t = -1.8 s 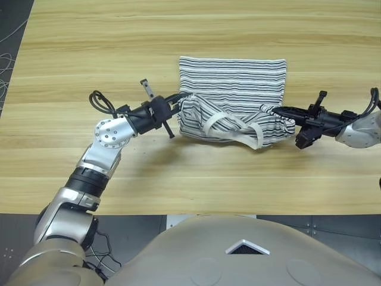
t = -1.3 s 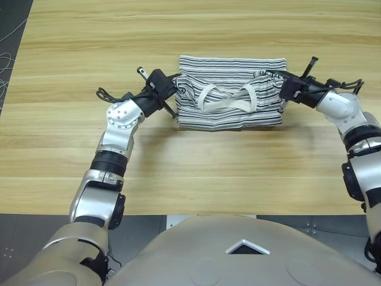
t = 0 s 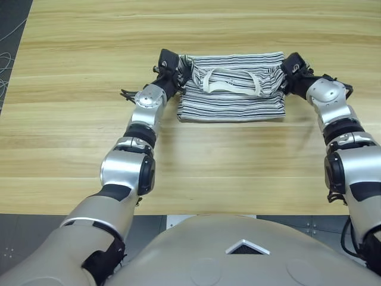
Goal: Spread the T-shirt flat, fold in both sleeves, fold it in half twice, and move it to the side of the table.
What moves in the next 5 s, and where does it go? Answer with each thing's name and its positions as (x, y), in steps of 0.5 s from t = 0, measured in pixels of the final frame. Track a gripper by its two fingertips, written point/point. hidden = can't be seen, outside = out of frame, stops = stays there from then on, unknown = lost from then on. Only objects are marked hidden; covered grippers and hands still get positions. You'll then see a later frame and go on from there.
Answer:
black and white striped T-shirt: (232, 88) (235, 85) (237, 83) (237, 83) (237, 83) (236, 83) (237, 82) (237, 82) (238, 82) (237, 97) (236, 113)
left gripper: (189, 62)/(190, 65) (189, 60)/(196, 64) (189, 58)/(202, 64) (198, 61)/(213, 75) (206, 64)/(223, 87) (214, 67)/(234, 99) (213, 76)/(232, 103) (212, 85)/(230, 106) (210, 94)/(229, 110) (214, 112)/(229, 131) (218, 130)/(230, 152)
right gripper: (279, 66)/(277, 69) (281, 63)/(277, 71) (284, 61)/(277, 74) (285, 60)/(278, 74) (286, 60)/(278, 74) (287, 59)/(278, 74) (290, 53)/(280, 66) (294, 47)/(281, 57) (297, 41)/(283, 49) (271, 80)/(265, 94) (245, 119)/(246, 138)

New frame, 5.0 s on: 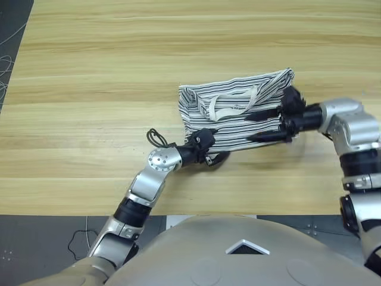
black and white striped T-shirt: (236, 113) (234, 117) (233, 119) (234, 119) (235, 120) (233, 119) (232, 118) (230, 119) (225, 125) (213, 126) (195, 101)
left gripper: (218, 130)/(230, 152) (216, 136)/(229, 156) (215, 138)/(229, 159) (216, 138)/(229, 158) (216, 138)/(230, 158) (216, 138)/(230, 157) (216, 138)/(230, 157) (215, 140)/(229, 160) (204, 149)/(218, 171) (180, 134)/(191, 158) (119, 52)/(139, 82)
right gripper: (245, 119)/(246, 138) (233, 132)/(229, 150) (247, 136)/(243, 155) (248, 129)/(243, 147) (248, 122)/(243, 140) (240, 117)/(234, 134) (238, 104)/(227, 119) (244, 87)/(230, 99) (260, 67)/(243, 75) (267, 40)/(250, 51) (276, 43)/(260, 70)

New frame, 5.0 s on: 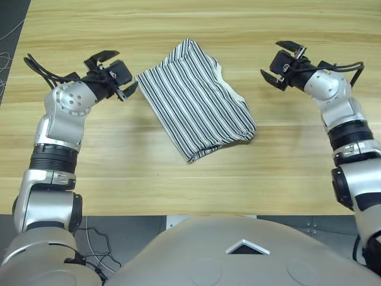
black and white striped T-shirt: (195, 101) (188, 119) (186, 126) (185, 129) (185, 130) (187, 130) (189, 130) (190, 136) (191, 143) (194, 139) (198, 135)
left gripper: (119, 52)/(139, 82) (130, 81)/(147, 106) (147, 59)/(167, 88) (174, 109)/(187, 132) (180, 122)/(190, 144) (182, 123)/(192, 144) (184, 123)/(195, 145) (178, 122)/(190, 143) (170, 121)/(183, 141) (171, 122)/(182, 143) (172, 124)/(182, 144)
right gripper: (276, 43)/(260, 70) (219, 118)/(223, 144) (243, 146)/(248, 171) (222, 161)/(227, 181) (198, 164)/(205, 183) (194, 165)/(199, 179) (194, 166)/(197, 172) (196, 174)/(198, 177) (200, 180)/(202, 182) (204, 156)/(206, 159) (209, 133)/(210, 136)

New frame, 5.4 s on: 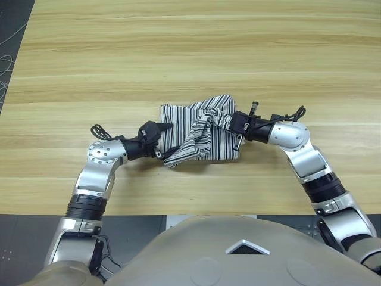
left gripper: (173, 125)/(182, 145) (175, 125)/(182, 146) (171, 111)/(181, 133) (165, 73)/(184, 99) (181, 124)/(198, 147) (186, 142)/(197, 156) (179, 131)/(188, 138) (171, 114)/(180, 120) (164, 106)/(173, 111) (160, 109)/(168, 113) (163, 110)/(171, 115)
right gripper: (213, 114)/(213, 117) (216, 112)/(211, 121) (218, 111)/(209, 125) (218, 111)/(208, 125) (218, 111)/(208, 125) (218, 111)/(208, 125) (218, 110)/(208, 124) (217, 110)/(208, 124) (218, 111)/(209, 125) (219, 113)/(211, 127) (220, 114)/(212, 127)

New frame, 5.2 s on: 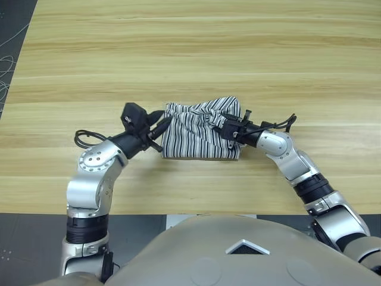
black and white striped T-shirt: (202, 130) (203, 128) (206, 126) (215, 124) (215, 126) (215, 129) (215, 129) (214, 128) (211, 124) (217, 118) (254, 117)
left gripper: (165, 111)/(173, 116) (176, 121)/(183, 128) (186, 130)/(193, 137) (191, 132)/(198, 139) (192, 133)/(198, 141) (193, 133)/(199, 141) (192, 133)/(198, 141) (192, 134)/(198, 142) (192, 136)/(198, 143) (169, 65)/(181, 71) (153, 35)/(167, 41)
right gripper: (220, 114)/(212, 127) (223, 112)/(214, 126) (226, 105)/(218, 120) (241, 80)/(237, 95) (249, 82)/(245, 97) (270, 79)/(261, 102) (231, 104)/(224, 123) (208, 115)/(201, 132) (203, 105)/(195, 118) (211, 99)/(202, 114) (248, 90)/(235, 104)

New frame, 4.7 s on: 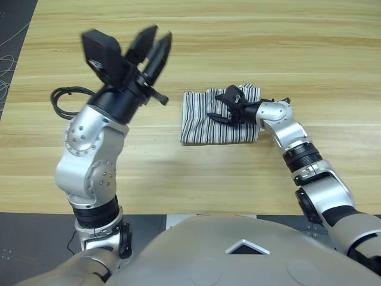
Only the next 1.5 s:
black and white striped T-shirt: (221, 116) (276, 118) (332, 120) (376, 122)
left gripper: (157, 26)/(171, 32) (151, 41)/(164, 47) (145, 56)/(158, 62) (140, 69)/(153, 73)
right gripper: (215, 97)/(207, 114) (270, 85)/(254, 97) (324, 73)/(302, 79) (368, 63)/(340, 65)

